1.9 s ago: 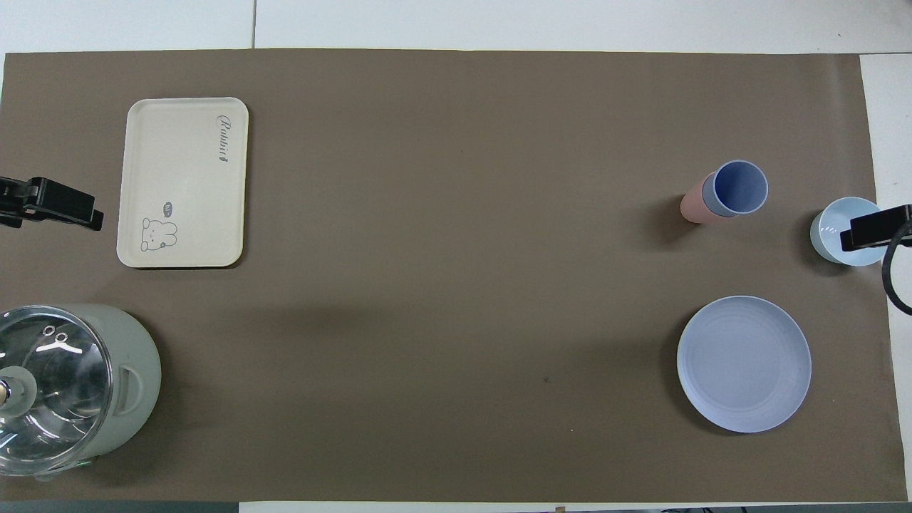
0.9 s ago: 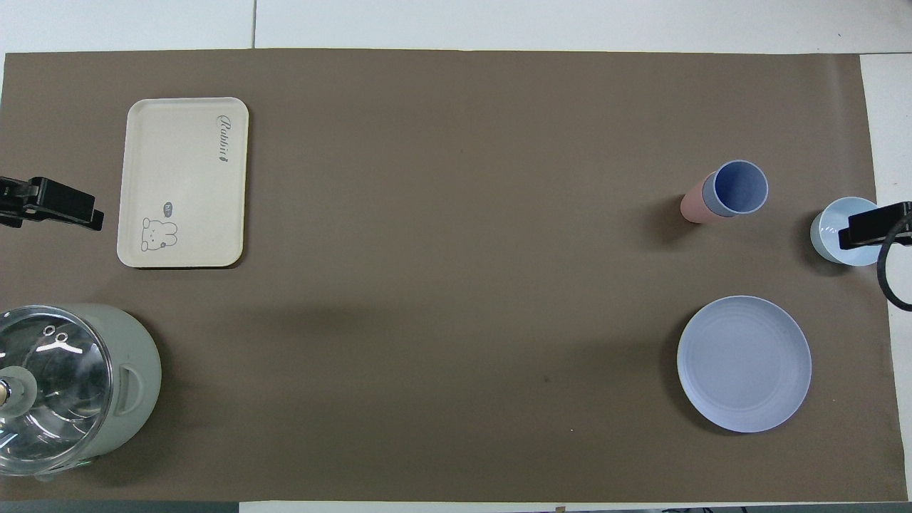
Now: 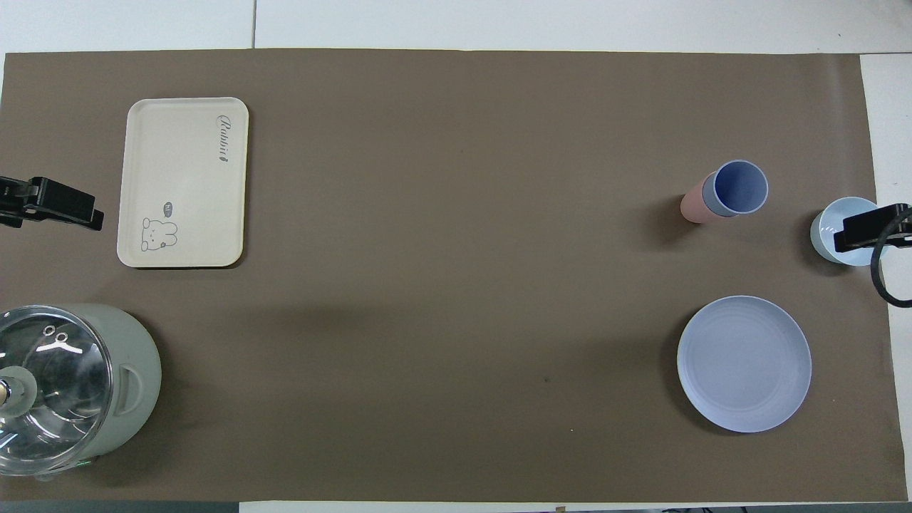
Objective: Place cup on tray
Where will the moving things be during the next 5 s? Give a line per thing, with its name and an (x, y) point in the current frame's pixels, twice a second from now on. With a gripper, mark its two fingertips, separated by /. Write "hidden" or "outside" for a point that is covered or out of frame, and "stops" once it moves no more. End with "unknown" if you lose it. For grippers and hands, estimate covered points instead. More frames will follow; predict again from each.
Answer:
robot's right gripper: outside/(841, 242) outside/(841, 242) outside/(841, 242) outside/(855, 245) outside/(846, 222) (877, 156)/(818, 141) (846, 159)/(807, 125) (812, 180)/(784, 134) (792, 213)/(763, 169) (774, 220)/(746, 175) (769, 203)/(748, 155)

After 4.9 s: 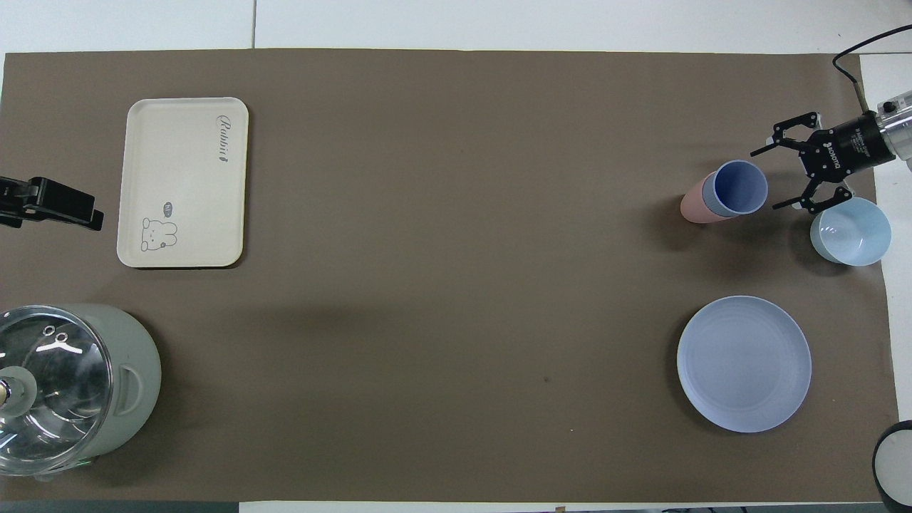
blue cup: (730, 191) (730, 191) (730, 191) (730, 192) (730, 193) (728, 194) (690, 163) (582, 131) (459, 139) (390, 163) (380, 167)
pink cup: (715, 198) (715, 198) (715, 198) (714, 199) (714, 201) (711, 201) (674, 176) (576, 150) (465, 158) (401, 179) (393, 183)
robot's left gripper: (92, 220)/(16, 219) (92, 220)/(16, 219) (92, 220)/(16, 219) (92, 220)/(16, 219) (92, 220)/(16, 219) (92, 220)/(16, 219) (92, 220)/(16, 219) (92, 220)/(16, 219) (137, 207)/(69, 219) (300, 169)/(236, 203) (364, 159)/(318, 189)
robot's right gripper: (773, 204)/(752, 156) (752, 212)/(729, 167) (734, 217)/(710, 172) (727, 224)/(701, 179) (721, 225)/(697, 181) (713, 225)/(694, 188) (683, 201)/(666, 160) (578, 177)/(564, 131) (466, 193)/(459, 142) (407, 218)/(406, 168) (402, 219)/(402, 169)

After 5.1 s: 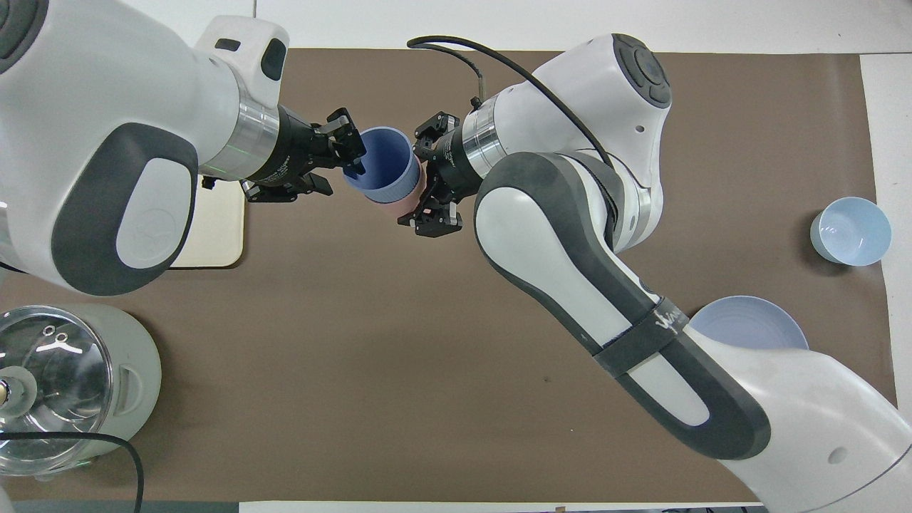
blue cup: (380, 167) (379, 163) (370, 157) (335, 143) (259, 133) (187, 153) (154, 145) (151, 167) (159, 169) stops
pink cup: (393, 182) (392, 179) (392, 177) (391, 174) (426, 164) (531, 142) (717, 150) (735, 183) (722, 198) (716, 206) (717, 207)
robot's left gripper: (359, 161)/(324, 184) (348, 165)/(344, 168) (345, 163)/(342, 165) (301, 148)/(298, 151) (189, 131)/(186, 134) (138, 156)/(135, 158) (112, 143)/(109, 144) (117, 167)/(114, 168) (126, 170)/(123, 171) (149, 163)/(122, 171) (133, 156)/(73, 166)
robot's right gripper: (403, 218)/(402, 168) (401, 213)/(402, 162) (401, 212)/(402, 160) (399, 213)/(400, 162) (416, 203)/(417, 152) (544, 175)/(537, 126) (717, 183)/(705, 135) (725, 211)/(712, 168) (711, 229)/(695, 191) (713, 231)/(697, 190) (731, 229)/(710, 182)

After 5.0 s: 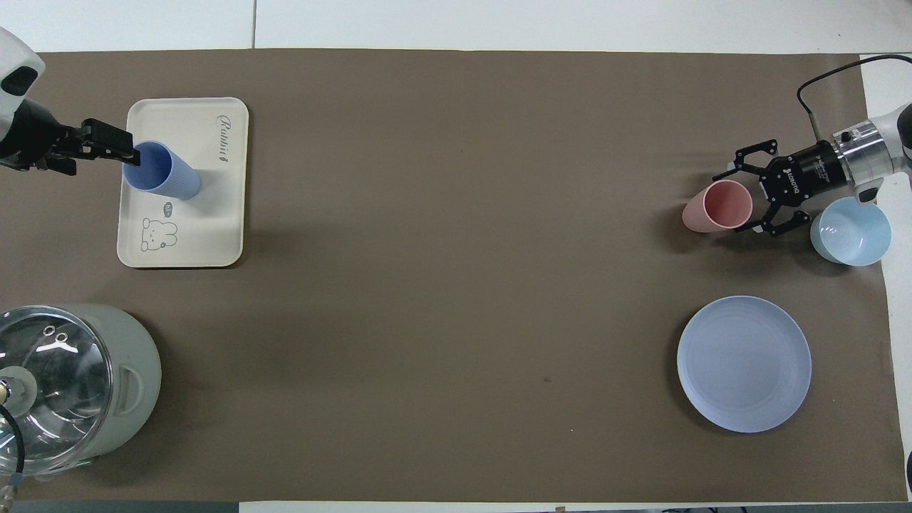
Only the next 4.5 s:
robot's left gripper: (129, 158)/(67, 167) (82, 207)/(9, 209) (131, 233)/(57, 226) (110, 239)/(34, 231) (81, 239)/(5, 236) (83, 238)/(6, 235) (83, 237)/(6, 233) (84, 227)/(7, 223) (84, 225)/(7, 221) (83, 209)/(5, 205)
robot's right gripper: (733, 227)/(713, 180) (781, 214)/(753, 166) (866, 200)/(810, 162) outside/(843, 229) outside outside/(870, 267) outside/(857, 246) outside/(859, 225) outside/(857, 230) outside/(851, 234)

